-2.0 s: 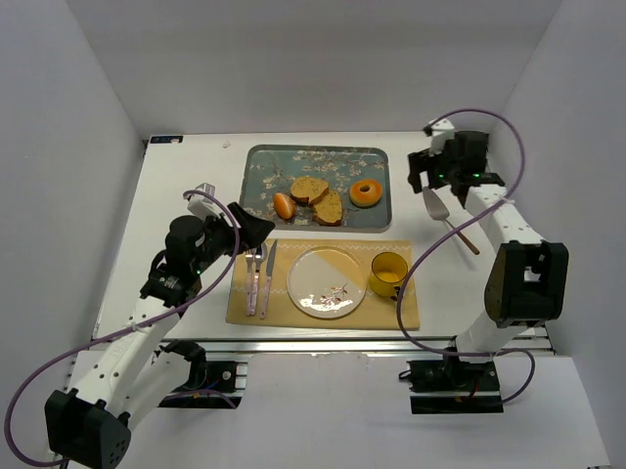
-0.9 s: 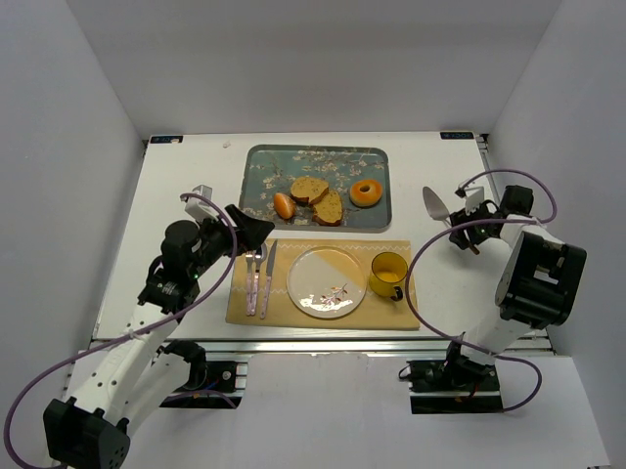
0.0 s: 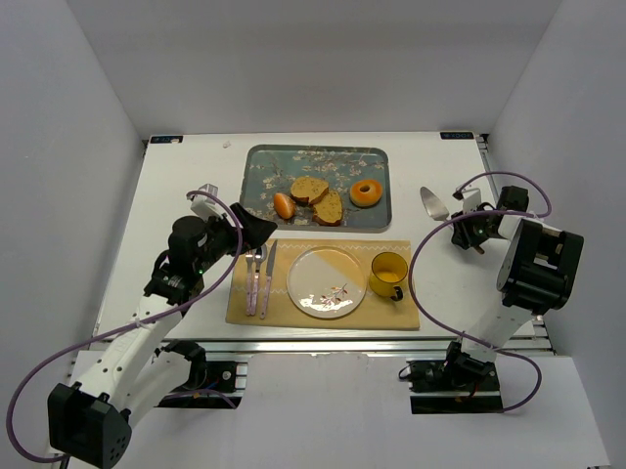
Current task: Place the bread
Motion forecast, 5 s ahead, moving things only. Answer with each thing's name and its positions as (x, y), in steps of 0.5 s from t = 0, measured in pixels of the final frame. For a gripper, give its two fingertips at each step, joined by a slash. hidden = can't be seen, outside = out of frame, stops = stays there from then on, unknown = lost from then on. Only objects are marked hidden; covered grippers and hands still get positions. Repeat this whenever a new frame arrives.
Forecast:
metal cake server with wooden handle: (447, 217) (438, 215) (398, 199) (384, 214) (382, 216) (376, 213) (367, 209) (359, 213) (356, 218) (357, 213) (358, 210)
robot's right gripper: (454, 241)/(462, 235) (457, 238)/(460, 236) (423, 190)/(425, 187) (413, 218)/(413, 214) (414, 219)/(414, 216) (402, 216)/(402, 213) (390, 214)/(390, 212) (376, 222)/(377, 220) (379, 225)/(380, 223) (379, 219)/(380, 217) (377, 218)/(378, 215)

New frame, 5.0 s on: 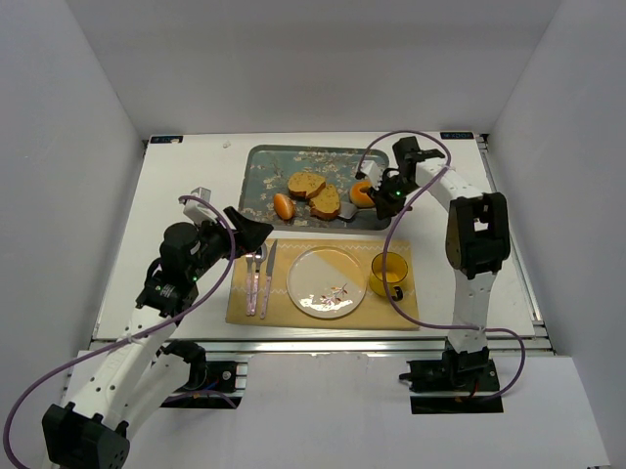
metal cake server with wooden handle: (359, 210) (349, 207) (351, 208) (353, 208) (355, 208) (353, 208) (355, 208) (355, 208) (354, 208) (350, 204) (347, 202)
larger bread slice: (325, 202) (317, 199) (321, 198) (324, 196) (328, 194) (329, 192) (332, 188) (333, 187) (331, 186) (327, 181) (322, 179)
smaller bread slice: (306, 185) (302, 180) (304, 179) (306, 179) (307, 179) (306, 177) (310, 173) (310, 173) (308, 173) (305, 171) (303, 167)
robot's right gripper: (378, 218)/(379, 215) (368, 215)/(369, 212) (372, 225)/(372, 222) (372, 217)/(373, 215) (374, 218)/(376, 216) (369, 221)/(372, 219) (368, 222)/(370, 220) (370, 221)/(372, 219) (369, 221)/(372, 219) (366, 218)/(368, 216) (363, 211)/(365, 209)

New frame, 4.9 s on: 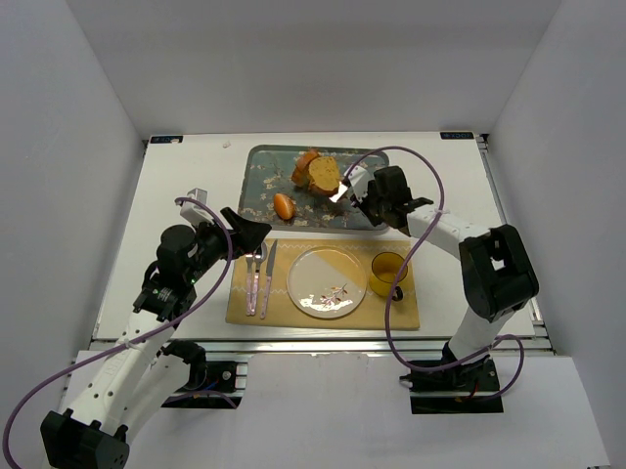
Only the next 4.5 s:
metal cake server with wooden handle: (347, 198) (345, 210) (342, 228) (347, 243) (350, 250) (350, 249) (344, 248) (357, 199) (420, 204) (445, 215)
larger bread slice: (324, 175) (316, 190) (310, 214) (314, 238) (316, 254) (316, 261) (309, 286) (307, 294) stops
smaller bread slice: (305, 168) (296, 166) (289, 164) stops
robot's right gripper: (363, 213)/(365, 210) (362, 210)/(364, 207) (365, 233)/(366, 230) (373, 254)/(373, 250) (378, 247)/(378, 244) (379, 248)/(379, 244) (377, 244)/(377, 241) (377, 230)/(378, 227) (444, 222)/(447, 220) (450, 241)/(455, 240)

